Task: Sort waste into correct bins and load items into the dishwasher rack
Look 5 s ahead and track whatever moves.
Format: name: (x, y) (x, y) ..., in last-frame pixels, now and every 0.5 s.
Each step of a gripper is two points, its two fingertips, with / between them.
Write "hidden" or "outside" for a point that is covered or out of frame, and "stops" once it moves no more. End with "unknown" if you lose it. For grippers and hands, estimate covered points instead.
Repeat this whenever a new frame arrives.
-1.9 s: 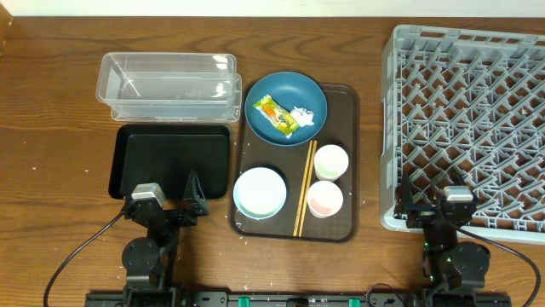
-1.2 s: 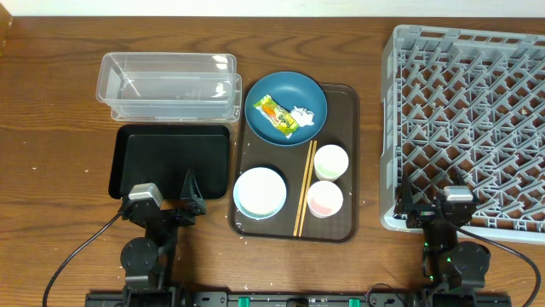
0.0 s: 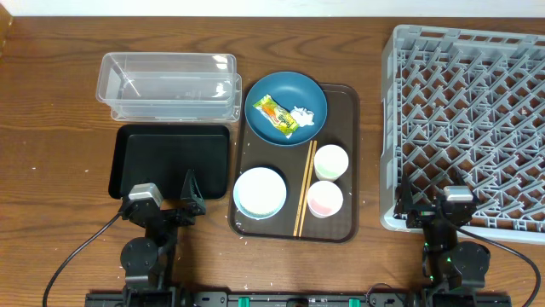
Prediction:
robot's left gripper: (149, 177)/(191, 172) (149, 177)/(191, 172) (149, 178)/(191, 172) (159, 183)/(199, 175) (159, 187)/(200, 174) (161, 195)/(201, 180) (187, 162)/(227, 154) (240, 99)/(279, 98) (275, 122)/(296, 123) (283, 129)/(284, 129) (278, 97)/(288, 97)
robot's right gripper: (406, 174)/(454, 175) (406, 174)/(454, 175) (406, 174)/(453, 175) (405, 179)/(450, 183) (406, 183)/(452, 190) (403, 182)/(448, 190) (399, 181)/(444, 189) stops

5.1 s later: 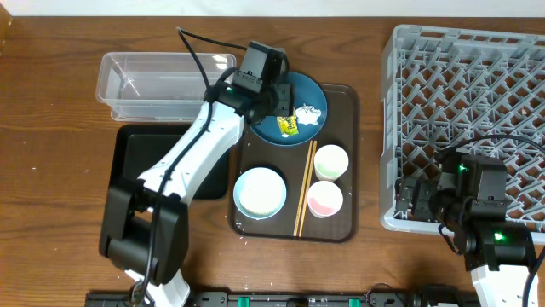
yellow snack wrapper: (286, 119) (287, 117) (295, 120) (282, 88) (233, 91) (204, 93) (203, 94) (203, 95) (203, 95) (203, 95) hidden
crumpled white tissue: (307, 115) (307, 115) (312, 115) (308, 115) (308, 115) (309, 115) (310, 115) (309, 114) (268, 94) (215, 61) hidden
robot's left gripper: (272, 96)/(293, 97) (271, 116)/(294, 118) (287, 124)/(287, 124) (267, 90)/(268, 90) (191, 74)/(206, 71) (230, 79)/(256, 77) (283, 107)/(310, 111) (305, 118)/(306, 119) (268, 100)/(269, 100) (191, 76)/(211, 71) (196, 106)/(231, 100)

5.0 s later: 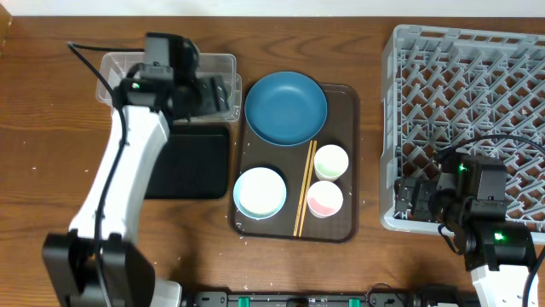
pale pink cup: (324, 199) (324, 199) (322, 191) (318, 177) (324, 159) (342, 149) (352, 155) (362, 148) (430, 142) (504, 148) hidden
robot's left gripper: (196, 106)/(231, 100) (263, 161)/(297, 169) (298, 193)/(315, 200) (308, 196)/(309, 197) (309, 144)/(310, 144) (332, 152)/(332, 152) (338, 157)/(339, 156) (306, 166)/(327, 161) (229, 157)/(261, 157) (222, 155)/(255, 155) (222, 156)/(255, 155)
robot's right gripper: (397, 182)/(441, 189) (397, 182)/(441, 189) (397, 182)/(441, 189) (397, 182)/(441, 189) (353, 172)/(381, 155) (344, 174)/(362, 146) (348, 169)/(354, 154) (352, 160)/(362, 149) (435, 143)/(459, 149) (531, 158)/outside outside

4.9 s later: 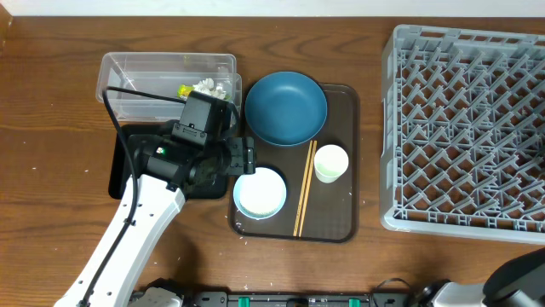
light blue bowl: (260, 193) (260, 193) (260, 193) (260, 193) (258, 193) (244, 182) (222, 165) (206, 153) (201, 145) (185, 140) (179, 138)
white rice: (261, 192) (261, 192) (261, 192) (261, 192) (259, 192) (245, 182) (222, 164) (202, 158) (195, 168) (185, 170) (183, 170)
robot's left gripper: (222, 155)/(255, 155) (221, 156)/(255, 156) (224, 158)/(258, 158) (266, 187)/(296, 195) (281, 205)/(286, 207) (280, 203)/(281, 203) (250, 166)/(251, 166) (218, 145)/(218, 145) (207, 134)/(207, 133) (176, 124)/(176, 124) (175, 123)/(175, 123)
robot's right gripper: outside outside (510, 124)/outside (433, 134)/(475, 153) (431, 137)/(474, 155) stops

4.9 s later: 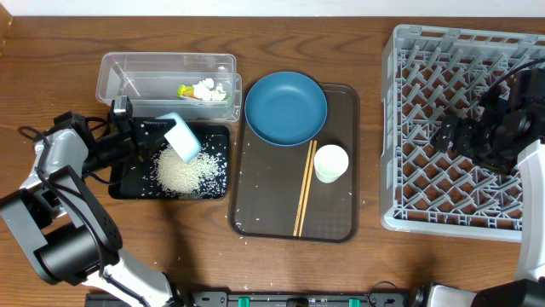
pale green cup: (330, 163) (330, 163) (330, 163) (330, 163) (330, 163) (329, 164) (324, 165) (330, 139) (342, 122) (343, 126) (342, 128)
light blue bowl: (179, 137) (181, 139) (207, 150) (256, 173) (275, 184) (282, 190) (280, 192) stops
robot's left gripper: (175, 123)/(174, 123) (175, 123)/(175, 122) (208, 136)/(208, 136) (283, 177)/(284, 178) (280, 181)/(296, 188) (298, 143)/(321, 152) (310, 161)/(311, 162) (311, 123)/(311, 123) (328, 128)/(329, 127) (332, 132)/(333, 131) (324, 136)/(335, 131)
robot's right gripper: (432, 141)/(476, 158) (432, 141)/(476, 158) (432, 141)/(476, 158) (432, 142)/(476, 159) (432, 144)/(475, 160) (431, 144)/(475, 161) (431, 144)/(475, 161) (406, 141)/(444, 149) (350, 149)/(365, 132) (345, 138)/(354, 125) (338, 142)/(343, 132)

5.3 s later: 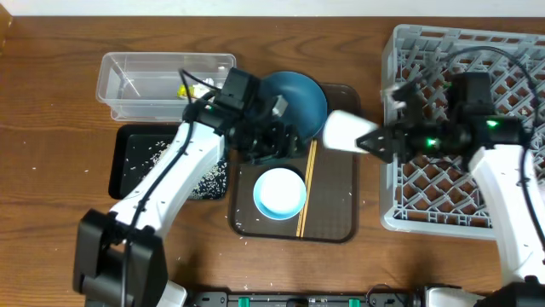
pale green cup: (349, 132) (492, 134) (519, 158) (505, 161) (508, 159) (508, 159) hidden hidden (507, 159) stops
light blue bowl: (279, 194) (279, 194) (279, 194) (279, 194) (279, 194) (279, 194) (327, 149) (406, 75) hidden hidden hidden
robot's left gripper: (281, 157)/(305, 152) (222, 139)/(253, 139) (219, 141)/(250, 141) (216, 147)/(250, 146) (200, 166)/(235, 164) (187, 168)/(224, 164) stops
robot's right gripper: (360, 140)/(374, 136) (490, 141)/(516, 152) (519, 154)/(543, 169) (492, 141)/(533, 169) (379, 117)/(420, 119) (302, 175)/(323, 169) (312, 183)/(312, 183) (441, 72)/(441, 72) outside outside outside

